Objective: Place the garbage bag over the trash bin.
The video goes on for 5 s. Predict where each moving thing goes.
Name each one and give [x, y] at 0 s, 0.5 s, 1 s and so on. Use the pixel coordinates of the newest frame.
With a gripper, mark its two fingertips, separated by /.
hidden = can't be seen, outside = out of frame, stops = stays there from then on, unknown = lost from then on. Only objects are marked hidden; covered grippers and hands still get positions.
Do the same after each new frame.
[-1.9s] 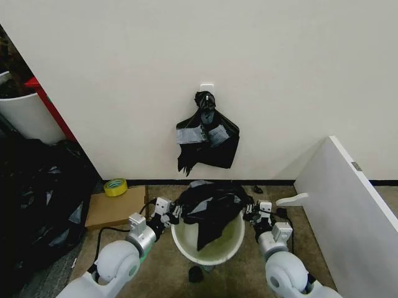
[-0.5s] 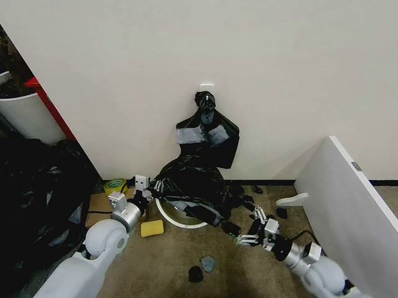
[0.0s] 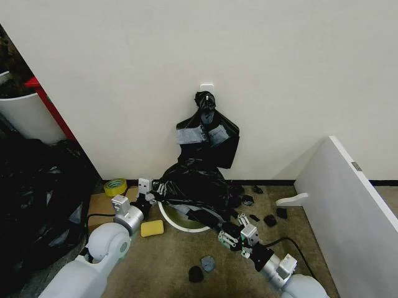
black garbage bag: [195, 192] [198, 192] [198, 198] [201, 196] [200, 194] [205, 198] [210, 201] [214, 204] stops
white round trash bin: [193, 199] [195, 199] [196, 198] [200, 196] [200, 196] [204, 199] [209, 202] [213, 205] stops
robot's left gripper: [167, 176]/[168, 176] [169, 175]/[170, 176] [170, 174]/[171, 174] [172, 172]/[173, 172] [171, 172]/[172, 172] [180, 182]/[181, 182] [182, 180]/[183, 180] [186, 182]/[187, 182] [188, 185]/[189, 185] [187, 185]/[188, 185] [184, 182]/[186, 183]
robot's right gripper: [223, 208]/[209, 221] [219, 211]/[216, 214] [199, 231]/[199, 231] [204, 242]/[204, 242] [216, 240]/[213, 246] [229, 210]/[222, 232] [221, 198]/[217, 200] [208, 202]/[208, 202] [216, 187]/[216, 187] [213, 189]/[213, 189] [205, 189]/[204, 189]

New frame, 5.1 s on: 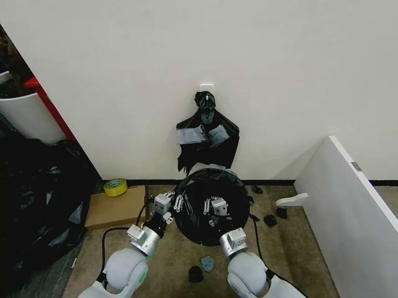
black garbage bag: [213, 206] [213, 207] [214, 209] [215, 210] [216, 210] [216, 214] [219, 217] [218, 216] [219, 215] stops
white round trash bin: [212, 205] [213, 207] [213, 209] [214, 209] [215, 210] [216, 214] [218, 218] stops
robot's left gripper: [185, 183]/[186, 183] [187, 186]/[188, 187] [185, 186]/[186, 186] [187, 186]/[188, 186] [191, 187]/[192, 187] [192, 187]/[193, 188] [196, 191]/[197, 192] [193, 192]/[194, 192] [194, 190]/[195, 191] [197, 191]/[198, 192] [198, 191]/[199, 191]
robot's right gripper: [203, 187]/[203, 187] [218, 181]/[217, 181] [212, 188]/[212, 188] [211, 193]/[211, 193] [202, 190]/[202, 190] [201, 203]/[201, 204] [212, 194]/[212, 194] [210, 214]/[210, 214] [206, 224]/[206, 224] [208, 215]/[207, 215] [214, 208]/[214, 208]

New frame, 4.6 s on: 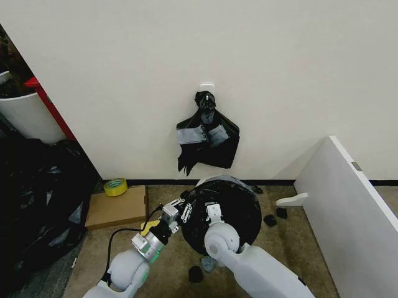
black garbage bag: [221, 215] [221, 215] [220, 215] [219, 216] [220, 217] [213, 209] [198, 198] [188, 191] [189, 191] [191, 194] [193, 196]
white round trash bin: [221, 216] [220, 216] [220, 215] [219, 217] [220, 217] [213, 209] [197, 199] [189, 196] [190, 197] [192, 198] [195, 199]
robot's left gripper: [197, 191]/[198, 192] [198, 190]/[199, 191] [195, 189]/[196, 190] [194, 191]/[195, 192] [197, 193]/[198, 193] [186, 184]/[187, 185] [169, 183]/[170, 183] [160, 191]/[161, 191] [160, 188]/[161, 188] [165, 188]/[165, 188] [166, 188]/[166, 188]
robot's right gripper: [209, 214]/[209, 214] [213, 207]/[213, 207] [206, 213]/[206, 213] [208, 191]/[208, 191] [214, 186]/[214, 186] [204, 194]/[200, 196] [209, 195]/[192, 209] [243, 205]/[218, 214] [234, 210]/[211, 221] [230, 213]/[208, 224] [233, 219]/[213, 234]

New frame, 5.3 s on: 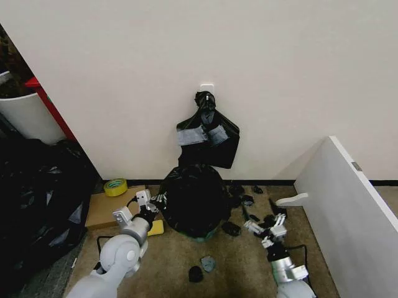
black garbage bag: [195, 201] [195, 223] [197, 240] [199, 243] [201, 245] [202, 245] [204, 247] [204, 247] [203, 243] [202, 237] [201, 230]
white round trash bin: [195, 204] [195, 223] [197, 233] [200, 236] [202, 237] [203, 238] [205, 240] [205, 240] [204, 237] [202, 234] [201, 230]
robot's left gripper: [166, 189]/[167, 189] [174, 194]/[175, 194] [181, 207]/[182, 208] [185, 210]/[186, 211] [190, 213]/[190, 214] [188, 212]/[188, 213] [190, 212]/[191, 213] [191, 213]/[192, 214] [190, 212]/[190, 214] [192, 214]/[193, 215] [183, 205]/[184, 206]
robot's right gripper: [263, 201]/[240, 209] [261, 182]/[245, 196] [241, 194]/[231, 218] [239, 194]/[228, 216] [240, 187]/[225, 206] [246, 183]/[234, 201] [240, 190]/[227, 211] [243, 181]/[227, 198] [244, 186]/[232, 206] [242, 186]/[227, 206] [252, 172]/[235, 185]

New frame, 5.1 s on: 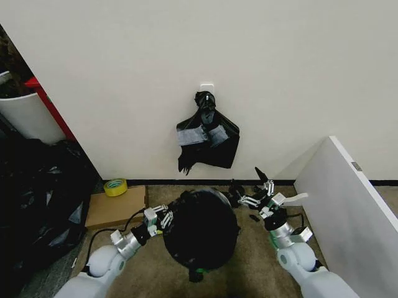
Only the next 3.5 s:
black garbage bag: [201, 229] [206, 219] [202, 226] stops
white round trash bin: [201, 229] [206, 223] [201, 230] stops
robot's left gripper: [181, 201]/[182, 202] [179, 205]/[180, 205] [175, 213]/[176, 213] [167, 207]/[178, 206] [159, 188]/[181, 188] [120, 161]/[147, 160] [112, 159]/[140, 157] [113, 160]/[140, 159]
robot's right gripper: [254, 168]/[236, 180] [242, 170]/[218, 186] [243, 169]/[218, 184] [242, 172]/[218, 187] [248, 171]/[223, 183] [291, 165]/[264, 167] [289, 171]/[264, 175] [288, 172]/[263, 177]

